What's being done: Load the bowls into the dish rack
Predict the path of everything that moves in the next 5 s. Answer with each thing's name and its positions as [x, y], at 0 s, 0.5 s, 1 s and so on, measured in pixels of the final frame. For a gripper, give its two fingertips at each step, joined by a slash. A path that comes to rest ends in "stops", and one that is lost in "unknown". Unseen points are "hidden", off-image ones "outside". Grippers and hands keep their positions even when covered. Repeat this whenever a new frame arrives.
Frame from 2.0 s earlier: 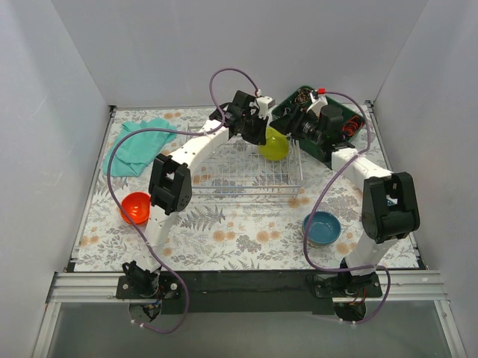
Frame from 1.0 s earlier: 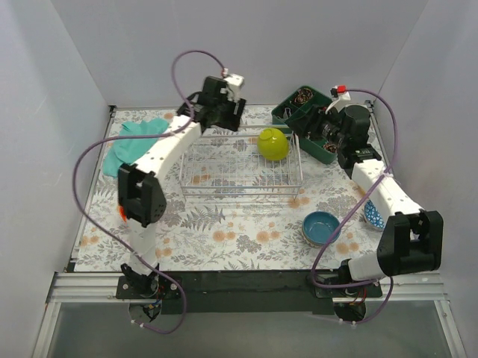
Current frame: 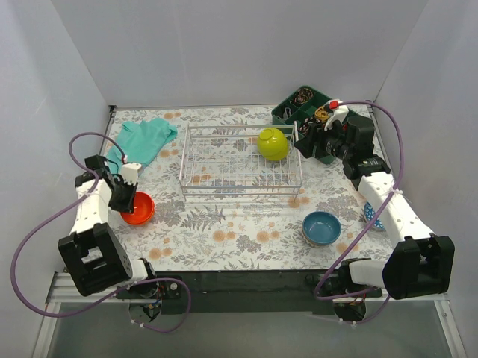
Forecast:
red-orange bowl: [137, 207] [146, 211] [168, 215] [175, 216] [177, 215] [178, 216] [178, 216] [178, 215] [180, 212] [166, 182] [199, 146]
red-orange bowl: [138, 210] [146, 213] [169, 217] [175, 217] [177, 217] [178, 217] [178, 217] [178, 217] [181, 215] stops
robot's left gripper: [133, 211]/[134, 211] [156, 215]/[157, 215] [180, 218]/[181, 219] [186, 206]/[191, 209] [127, 169]/[147, 169] [115, 172]/[135, 165] [117, 174]/[137, 167] [117, 174]/[137, 167] [118, 175]/[138, 169] [103, 138]/[124, 131] [169, 129]/[180, 131]
robot's right gripper: [296, 143]/[309, 139] [296, 144]/[309, 140] [296, 144]/[309, 140] [289, 152]/[301, 144] [224, 194]/[222, 178] [192, 225]/[183, 213] [192, 228]/[184, 219] [191, 226]/[188, 223] [188, 223]/[188, 223] [176, 189]/[176, 189] [195, 147]/[195, 147]

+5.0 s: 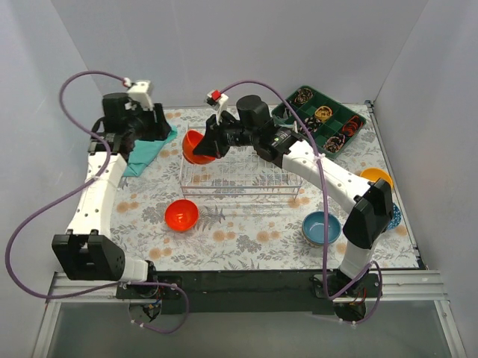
red-orange bowl: [198, 147] [217, 132] [233, 145] [231, 156] [230, 156] [238, 161] [244, 162] [251, 159] [257, 160] [257, 160] [272, 172]
robot's left gripper: [158, 127]/[171, 128] [183, 132]/[185, 132] [198, 131]/[200, 132] [211, 139]/[212, 139] [215, 145]/[216, 146] [215, 154]/[216, 155] [218, 156]/[219, 156] [222, 158]/[223, 158] [228, 152]/[229, 153] [244, 145]/[245, 145] [260, 158]/[261, 159]
robot's right gripper: [194, 149]/[194, 149] [225, 119]/[225, 119] [231, 124]/[231, 124] [230, 146]/[230, 146] [231, 151]/[231, 151] [242, 151]/[242, 151] [252, 153]/[252, 153] [264, 159]/[266, 161] [276, 156]/[280, 158] [282, 151]/[285, 151] [285, 151]/[288, 152]

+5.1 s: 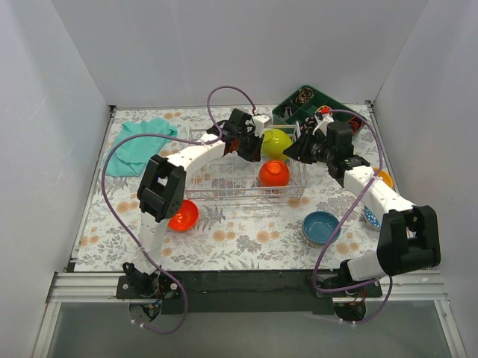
red-orange bowl: [274, 174] [277, 176] [284, 178] stops
red-orange bowl: [181, 215] [181, 215] [181, 215] [181, 215] [181, 215] [181, 215] [179, 214] [169, 212] [196, 156] [247, 150] [263, 154]
robot's left gripper: [260, 159]/[261, 160] [266, 166]/[267, 167] [255, 165]/[258, 167] [141, 117]/[168, 119] [118, 159]/[144, 155] [116, 159]/[143, 155] [119, 160]/[146, 156] [118, 154]/[145, 150] [133, 96]/[135, 96] [207, 114]/[209, 114] [231, 132]/[233, 133]
robot's right gripper: [285, 151]/[288, 152] [286, 151]/[289, 152] [287, 149]/[292, 150] [230, 175]/[235, 161] [197, 217]/[193, 208] [191, 229]/[187, 221] [188, 226]/[187, 224] [180, 234]/[180, 234] [194, 179]/[194, 179] [259, 150]/[259, 150] [266, 150]/[266, 150]

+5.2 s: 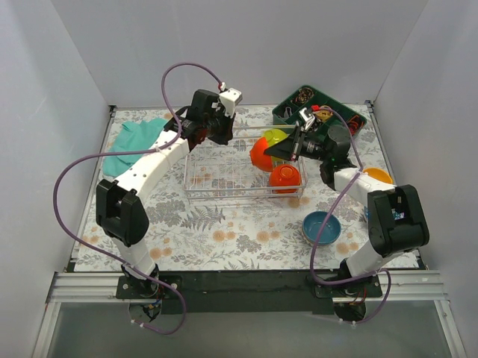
red-orange bowl: [262, 154] [256, 168] [256, 170] [257, 171] [258, 172] [260, 171] [262, 169] [270, 170] [280, 174] [283, 177] [283, 177]
robot's left gripper: [231, 137]/[233, 137] [229, 153]/[230, 153] [235, 167]/[236, 168] [245, 178]/[246, 179] [247, 178]/[248, 179] [243, 178]/[244, 179] [248, 177]/[249, 178] [256, 167]/[257, 167] [270, 167]/[271, 168] [269, 156]/[274, 160] [223, 129]/[242, 142]
robot's right gripper: [265, 150]/[265, 150] [258, 163]/[258, 163] [258, 168]/[258, 168] [258, 168]/[258, 168] [259, 169]/[259, 169] [260, 168]/[260, 168] [261, 166]/[262, 167] [271, 166]/[274, 167] [297, 160]/[302, 160] [308, 166]/[314, 162] [326, 203]/[329, 197]

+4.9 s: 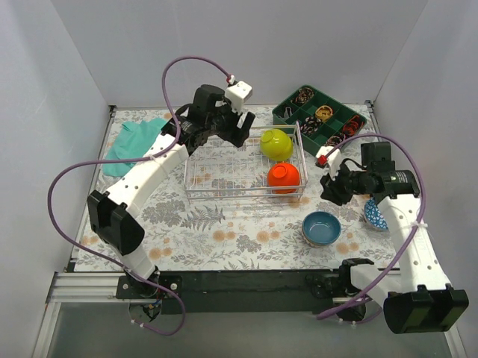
plain blue bowl: [321, 227] [321, 227] [321, 227] [321, 227] [321, 227] [321, 227] [321, 227] [321, 226] [318, 215] [291, 194] [250, 155]
robot's left gripper: [230, 123]/[249, 136] [215, 132]/[234, 144] [214, 135]/[233, 148] [213, 137]/[232, 150] [210, 139]/[229, 151] [210, 139]/[229, 151] [212, 140]/[230, 151] [212, 140]/[231, 152] [213, 141]/[232, 152] [206, 134]/[227, 144] [196, 131]/[197, 131]
robot's right gripper: [321, 195]/[324, 189] [332, 220]/[333, 215] [339, 223]/[339, 217] [324, 237]/[320, 230] [319, 251]/[314, 242] [318, 251]/[314, 242] [322, 256]/[318, 244] [322, 251]/[319, 240] [320, 239]/[320, 239] [291, 209]/[291, 209] [236, 146]/[236, 146]

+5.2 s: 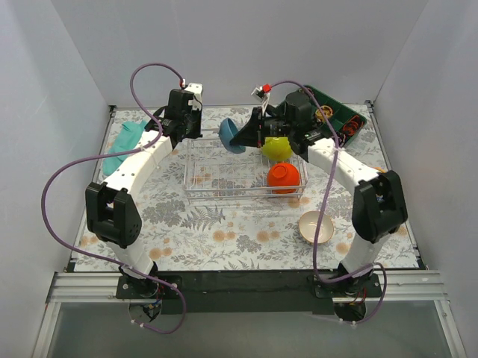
plain blue bowl: [232, 136] [229, 139] [224, 140] [215, 141] [216, 140] [221, 139] [230, 137] [241, 146] [243, 146] stops
robot's left gripper: [196, 130]/[197, 130] [200, 132]/[201, 132] [202, 136]/[203, 137] [201, 138]/[203, 138] [201, 139]/[203, 139] [203, 141]/[204, 141] [211, 143]/[212, 143] [208, 146]/[209, 146] [211, 162]/[212, 162] [205, 179]/[206, 180] [202, 188]/[203, 188]
robot's right gripper: [230, 140]/[230, 140] [228, 135]/[228, 135] [223, 136]/[223, 136] [213, 138]/[213, 138] [215, 138]/[215, 138] [222, 136]/[222, 136] [240, 135]/[242, 135] [249, 137]/[252, 138] [254, 136]/[257, 135] [293, 170]/[296, 166] [313, 224]/[316, 215]

